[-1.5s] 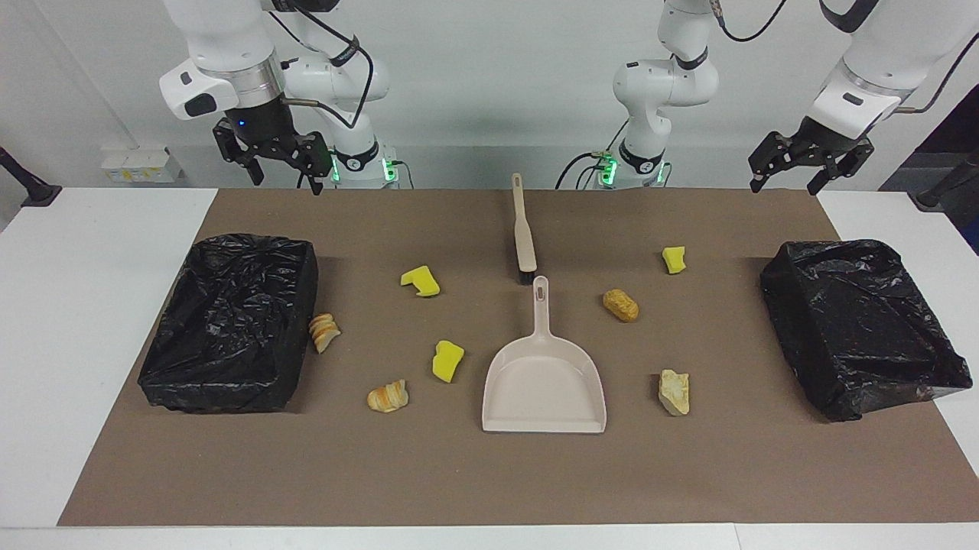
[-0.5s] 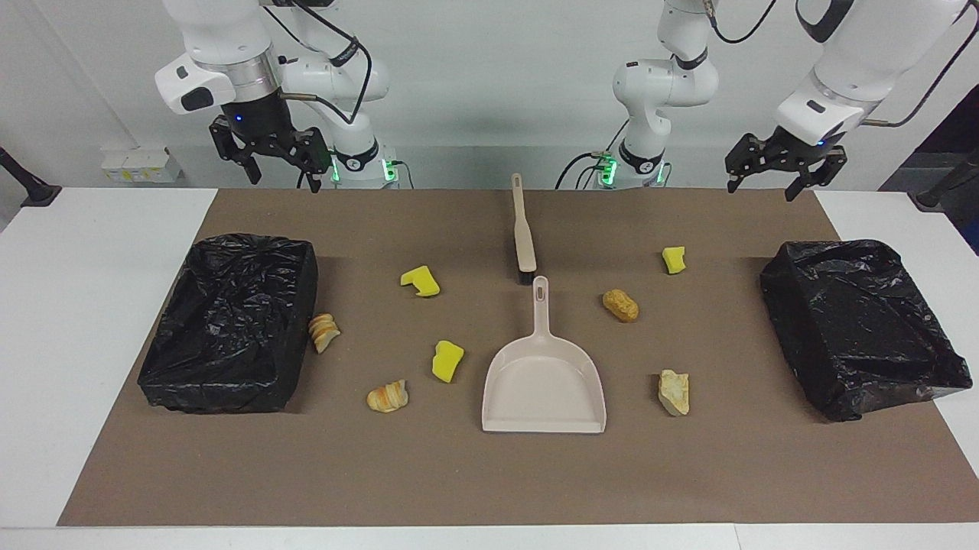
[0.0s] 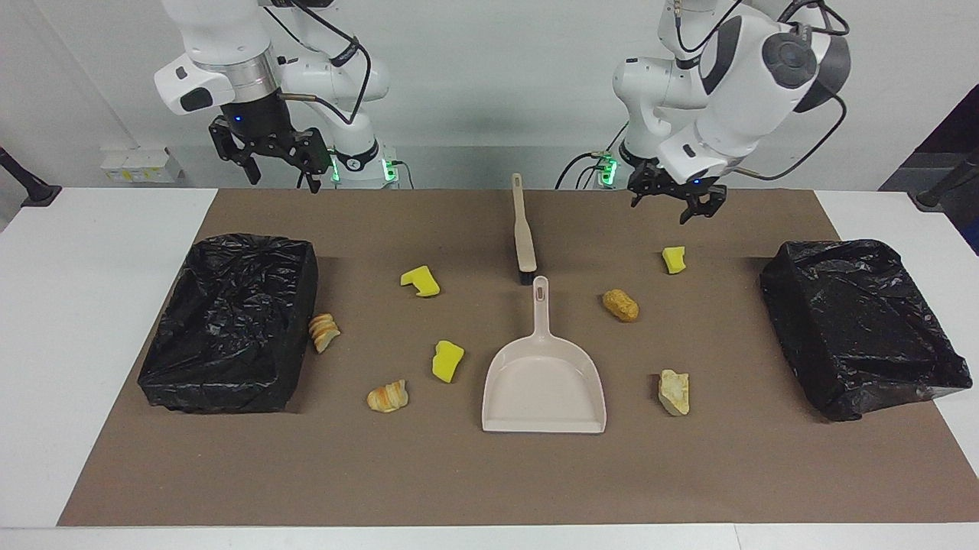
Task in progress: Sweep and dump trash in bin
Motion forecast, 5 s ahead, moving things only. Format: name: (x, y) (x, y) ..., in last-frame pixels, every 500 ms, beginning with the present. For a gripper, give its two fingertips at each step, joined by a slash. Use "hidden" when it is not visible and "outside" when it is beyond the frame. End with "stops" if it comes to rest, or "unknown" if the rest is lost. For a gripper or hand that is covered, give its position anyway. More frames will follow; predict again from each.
beige dustpan: (543, 377) (543, 377) (543, 377) (543, 377) (543, 377) (543, 377) (545, 379) (542, 375) (526, 362) (533, 331) (534, 313)
beige hand brush: (523, 234) (523, 234) (523, 234) (523, 234) hidden (523, 234) (524, 234) (532, 236) (550, 242) (596, 268) (658, 321)
robot's left gripper: (633, 205)/(678, 220) (553, 208)/(594, 218) (507, 208)/(544, 214) (492, 202)/(527, 206) (497, 205)/(525, 207) (501, 209)/(525, 209) (506, 211)/(523, 212) (515, 217)/(524, 217) (533, 216)/(543, 215) (576, 237)/(587, 236) (650, 288)/(662, 288)
robot's right gripper: (258, 181)/(314, 189) (273, 188)/(329, 195) (351, 242)/(405, 246) (458, 282)/(506, 284) (509, 301)/(552, 300) (524, 309)/(566, 306) (525, 311)/(554, 309) (524, 315)/(539, 314) (493, 293)/(508, 289) (474, 269)/(487, 261) (469, 267)/(478, 257)

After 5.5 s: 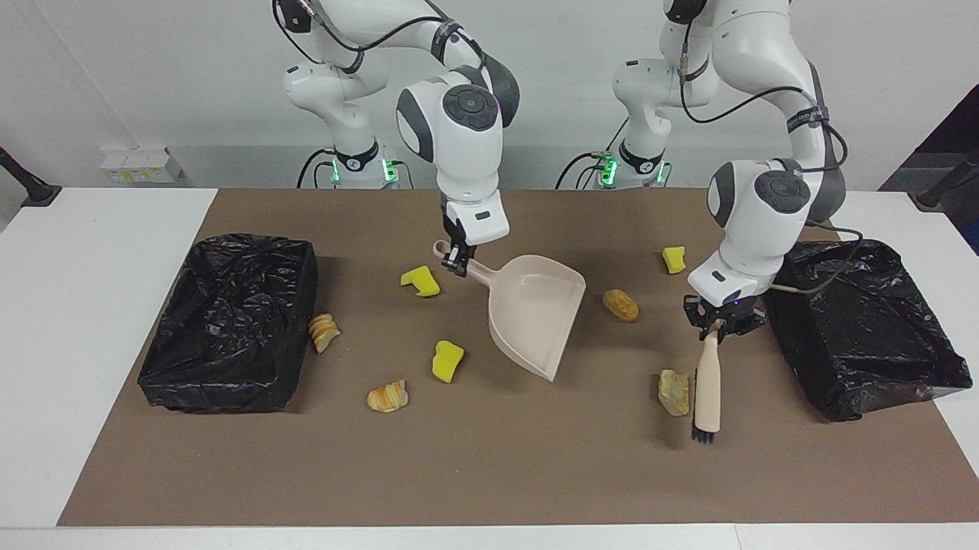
beige hand brush: (708, 382) (677, 359) (653, 318) (686, 299) (711, 272) (717, 237) (700, 225) (672, 249) (653, 279) (666, 292) (651, 300)
brown potato-shaped piece: (620, 304) (620, 304) (617, 294) (616, 292) (616, 292) (616, 292) (616, 292) (616, 292) (615, 295) (615, 295) (602, 291)
pale bread piece: (673, 391) (653, 355) (637, 314) (638, 313) (639, 313) (639, 313) (639, 313) (639, 313) (626, 325) (621, 330) (605, 326)
yellow sponge piece: (673, 260) (673, 260) hidden (673, 260) (673, 260) (673, 260) (671, 265) (666, 278) (647, 313) (649, 322) (632, 316)
robot's left gripper: (704, 337)/(718, 340) (695, 332)/(707, 338) (681, 284)/(690, 292) (701, 268)/(713, 274) (720, 232)/(733, 234) (699, 200)/(709, 197) (674, 194)/(683, 189) (632, 232)/(639, 226) (625, 256)/(634, 252) (658, 261)/(668, 259) (637, 274)/(647, 274)
robot's right gripper: (461, 275)/(468, 262) (461, 278)/(466, 266) (464, 274)/(469, 262) (457, 280)/(459, 267) (450, 295)/(449, 282) (453, 300)/(451, 288) stops

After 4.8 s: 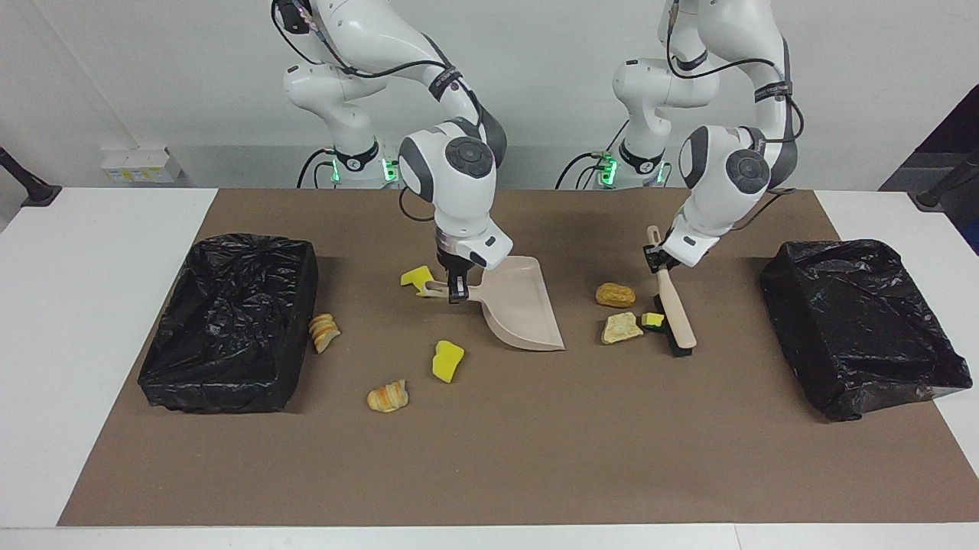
beige dustpan: (512, 302) (510, 304) (509, 305) (507, 306) (505, 307) (505, 307) (500, 306) (497, 306) (489, 307) (470, 306) (418, 310)
beige hand brush: (673, 301) (613, 297) (577, 287) (575, 287) (600, 296) (601, 300) (574, 291) (586, 297) (606, 306) (607, 306) (580, 290)
brown potato-shaped piece: (615, 295) (579, 284) (546, 279) (525, 278) (524, 280) (525, 280) (521, 280) (520, 279) (514, 278) (497, 275) (450, 277)
pale bread piece: (621, 327) (577, 324) (542, 318) (520, 314) (517, 316) (517, 315) (514, 315) (510, 315) (503, 316) (483, 317) (429, 320)
yellow sponge piece: (652, 321) (598, 309) (557, 300) (550, 310) (574, 332) (574, 332) (554, 336) (546, 338) (542, 337) (526, 335) (473, 339)
robot's left gripper: (654, 271)/(665, 270) (600, 268)/(610, 268) (540, 246)/(549, 248) (564, 262)/(574, 262) (578, 264)/(587, 264) (583, 272)/(592, 270) (546, 255)/(556, 256) (579, 271)/(589, 271) (594, 277)/(604, 277) (591, 276)/(601, 276) (565, 261)/(575, 262)
robot's right gripper: (454, 303)/(452, 290) (453, 303)/(451, 290) (452, 303)/(450, 290) (449, 303)/(448, 291) (445, 305)/(445, 292) (445, 303)/(445, 291) (440, 303)/(440, 290) (438, 302)/(438, 289) (428, 307)/(428, 294) (401, 307)/(402, 293) (341, 310)/(345, 297)

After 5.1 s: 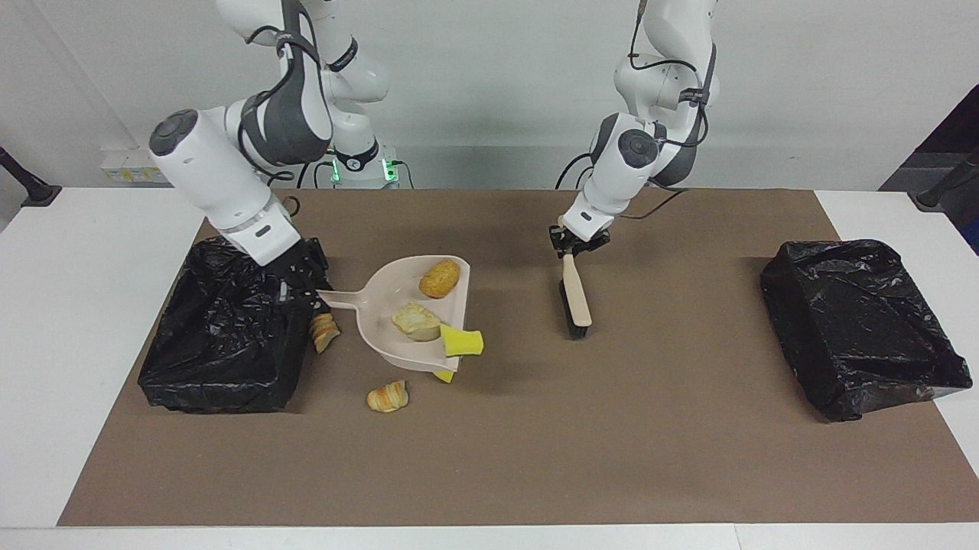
beige dustpan: (405, 312) (297, 293) (221, 276) (198, 284) (220, 306) (198, 297) (178, 265) (273, 291) (381, 335) (454, 374) (538, 370)
beige hand brush: (574, 286) (561, 255) (558, 237) (555, 231) (555, 231) (555, 231) (555, 231) (555, 231) (555, 231) (555, 231) hidden
brown potato-shaped piece: (439, 278) (332, 261) (252, 245) (229, 251) (259, 279) (272, 284) (274, 283) hidden (274, 283) stops
pale bread piece: (416, 321) (301, 302) (222, 279) (197, 285) (233, 310) (261, 313) (280, 313) hidden (280, 313) stops
yellow sponge piece: (460, 341) (345, 314) (267, 290) (242, 308) (264, 344) (261, 347) (252, 350) stops
robot's left gripper: (559, 256)/(569, 256) (544, 224)/(554, 224) (544, 207)/(554, 206) (553, 221)/(581, 218) (584, 250)/(623, 247) (650, 275)/(693, 273) (704, 227)/(754, 227) (712, 220)/(764, 221) stops
robot's right gripper: (321, 311)/(326, 298) (211, 294)/(218, 281) (122, 262)/(131, 250) (110, 261)/(120, 249) (134, 277)/(143, 264) (115, 263)/(123, 249) (79, 213)/(89, 199) (185, 229)/(198, 218) (333, 257)/(350, 251) (430, 296)/(447, 295) (533, 298)/(549, 298)

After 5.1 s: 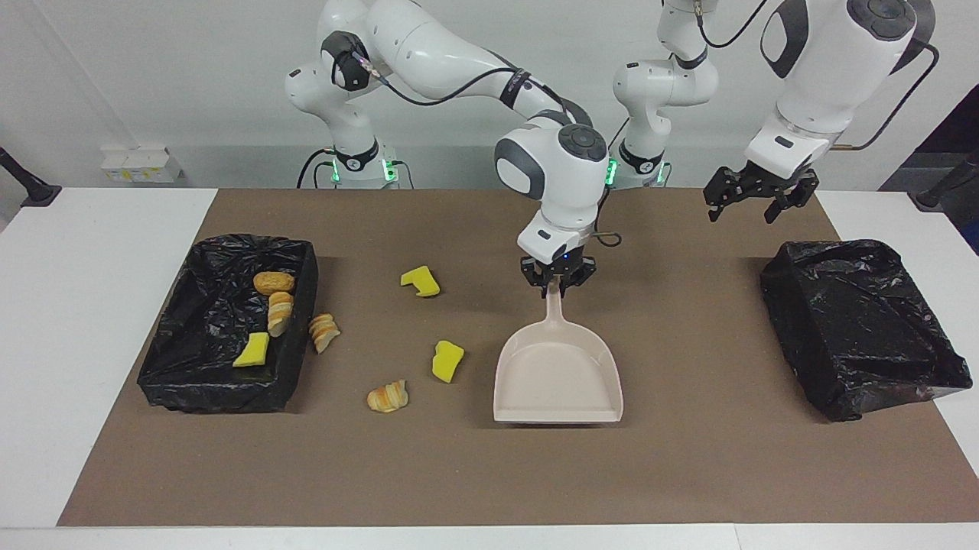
beige dustpan: (557, 367) (569, 355) (568, 352) (568, 350) (568, 350) (568, 350) (568, 350) (568, 350) (566, 354) (609, 376) (638, 384)
robot's left gripper: (716, 217)/(768, 218) (714, 216)/(766, 217) (710, 218)/(762, 220) (706, 233)/(758, 235) (676, 265)/(726, 270) (584, 286)/(628, 294) (542, 279)/(582, 286) (546, 283)/(576, 287) (560, 288)/(573, 289) (610, 302)/(626, 305) (667, 313)/(682, 320)
robot's right gripper: (545, 295)/(561, 295) (558, 286)/(573, 286) (559, 284)/(573, 284) (540, 286)/(572, 287) (467, 271)/(515, 279) (359, 253)/(410, 262) (289, 209)/(343, 217) (281, 198)/(337, 206) (271, 202)/(327, 211) (258, 203)/(313, 209) (267, 197)/(321, 203)

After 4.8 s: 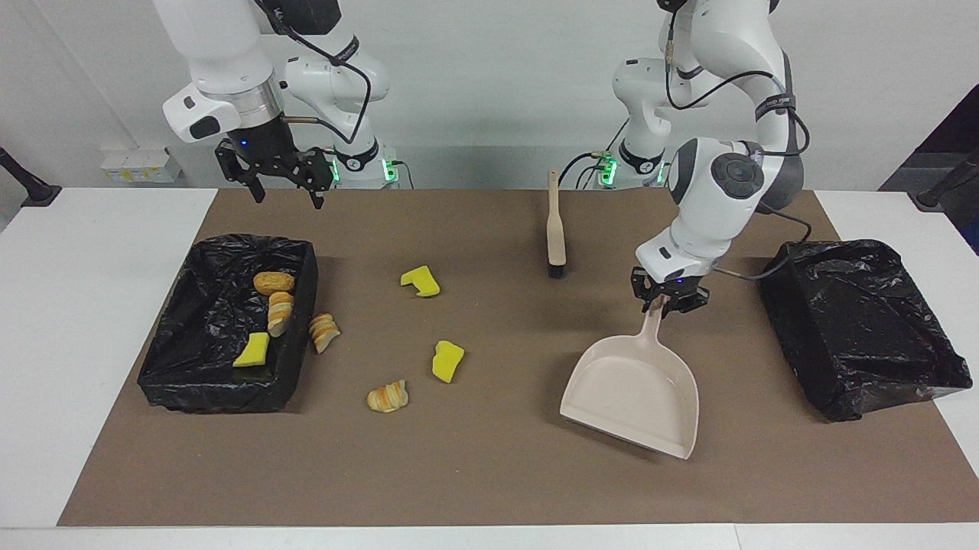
beige dustpan: (632, 387) (650, 379) (673, 356) (670, 346) (666, 339) (663, 339) (661, 339) stops
beige hand brush: (555, 231) (555, 231) (555, 231) (555, 231) (555, 231) (555, 231) (555, 231) (555, 231) (555, 231) (557, 234) (532, 246)
robot's left gripper: (647, 310)/(663, 315) (696, 314)/(710, 324) (738, 309)/(749, 322) (744, 308)/(752, 321) (739, 312)/(745, 325) stops
robot's right gripper: (263, 199)/(317, 205) (295, 197)/(350, 199) (343, 191)/(398, 193) (443, 172)/(493, 175) (513, 166)/(555, 168) (538, 171)/(574, 172) (532, 191)/(565, 190) (541, 194)/(565, 193) (543, 194)/(564, 194) (550, 195)/(560, 195) (547, 209)/(558, 210)

